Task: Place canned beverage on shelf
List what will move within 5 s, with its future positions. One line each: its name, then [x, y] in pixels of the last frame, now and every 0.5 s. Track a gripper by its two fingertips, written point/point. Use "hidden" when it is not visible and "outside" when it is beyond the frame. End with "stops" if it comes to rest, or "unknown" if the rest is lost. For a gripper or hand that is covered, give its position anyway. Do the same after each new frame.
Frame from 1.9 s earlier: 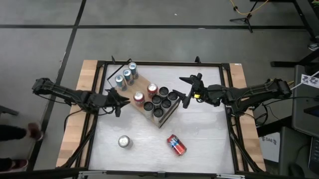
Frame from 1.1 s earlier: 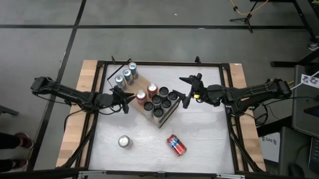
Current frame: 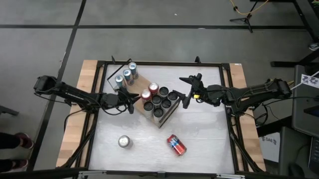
robot's left gripper: [140, 95]/[141, 97] [140, 94]/[141, 96] [139, 96]/[141, 98] [140, 98]/[141, 100] [139, 102]/[140, 104] stops
robot's right gripper: [173, 90]/[179, 78] [173, 90]/[179, 78] [173, 90]/[179, 78] [172, 94]/[177, 82] [172, 106]/[173, 94] [172, 121]/[177, 109] [171, 147]/[176, 136] [173, 148]/[179, 137] [173, 149]/[179, 139] [170, 152]/[176, 141] [170, 150]/[176, 140]

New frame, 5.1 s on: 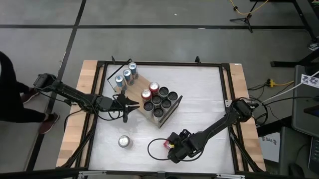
red soda can: [174, 148] [175, 147] [175, 144] [178, 141] [178, 142] [165, 141] [153, 143] [143, 147] [143, 152] [147, 144] [148, 140]
robot's right gripper: [170, 150]/[176, 140] [172, 152]/[178, 143] [171, 150]/[176, 142] [174, 146]/[179, 137] [175, 145]/[179, 134] [162, 143]/[167, 133] [144, 143]/[148, 133] [138, 152]/[139, 140] [138, 159]/[137, 147] [142, 152]/[140, 140] [143, 145]/[142, 134]

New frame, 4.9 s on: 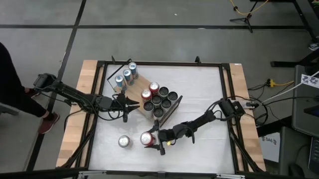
red soda can: [148, 139] [149, 141] [149, 147] [149, 151] [147, 152] [146, 151] [146, 152] [147, 151] stops
robot's right gripper: [144, 146]/[142, 135] [145, 149]/[142, 138] [146, 153]/[142, 142] [145, 159]/[142, 148] [141, 158]/[140, 146] [141, 157]/[140, 146] [141, 157]/[140, 146] [142, 159]/[140, 147] [142, 160]/[140, 146] [141, 160]/[139, 145] [140, 161]/[138, 145]

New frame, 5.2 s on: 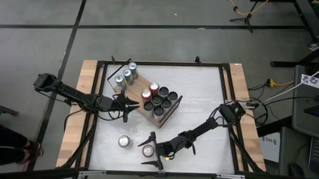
red soda can: [149, 151] [149, 151] [149, 151] [149, 151] [149, 151] [149, 151] [149, 151] [148, 150] [148, 146] [147, 143] [147, 141]
robot's left gripper: [139, 104]/[140, 106] [139, 104]/[140, 106] [140, 103]/[140, 106] [140, 103]/[140, 106] [140, 107]/[139, 110] [139, 117]/[138, 121] [137, 129]/[136, 133] stops
robot's right gripper: [140, 162]/[137, 146] [151, 160]/[146, 144] [158, 158]/[152, 142] [155, 157]/[149, 140] [152, 156]/[147, 139] [152, 159]/[146, 144] [150, 158]/[145, 143] [149, 158]/[144, 144] [148, 156]/[145, 146] [145, 150]/[145, 140] [143, 143]/[145, 133]

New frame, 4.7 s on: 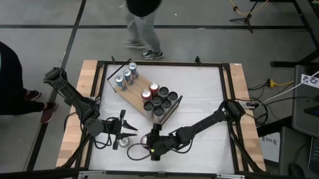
robot's left gripper: [138, 130]/[137, 134] [138, 130]/[137, 134] [138, 130]/[137, 134] [138, 131]/[137, 135] [138, 131]/[137, 135] [138, 129]/[138, 133] [139, 128]/[138, 133] [139, 125]/[137, 137] [139, 124]/[137, 139] [141, 120]/[139, 135] [152, 124]/[150, 139]
robot's right gripper: [144, 146]/[145, 136] [143, 142]/[146, 132] [143, 144]/[145, 134] [143, 145]/[145, 135] [143, 145]/[145, 135] [143, 145]/[145, 135] [143, 145]/[145, 135] [143, 145]/[145, 135] [142, 144]/[145, 134] [153, 149]/[154, 136] [179, 142]/[179, 129]

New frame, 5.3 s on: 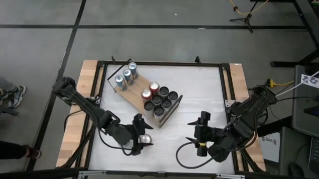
red soda can: [146, 140] [146, 140] [146, 140] [146, 140] [146, 140] [146, 140] [146, 140] [146, 141] [146, 142] [147, 144] [148, 147]
robot's left gripper: [153, 128]/[153, 143] [149, 132]/[150, 145] [148, 131]/[150, 144] [147, 131]/[149, 144] [147, 133]/[149, 145] [147, 133]/[149, 145] [147, 133]/[149, 146] [146, 134]/[148, 146] [147, 135]/[148, 145] [149, 138]/[148, 148] [152, 141]/[148, 151]

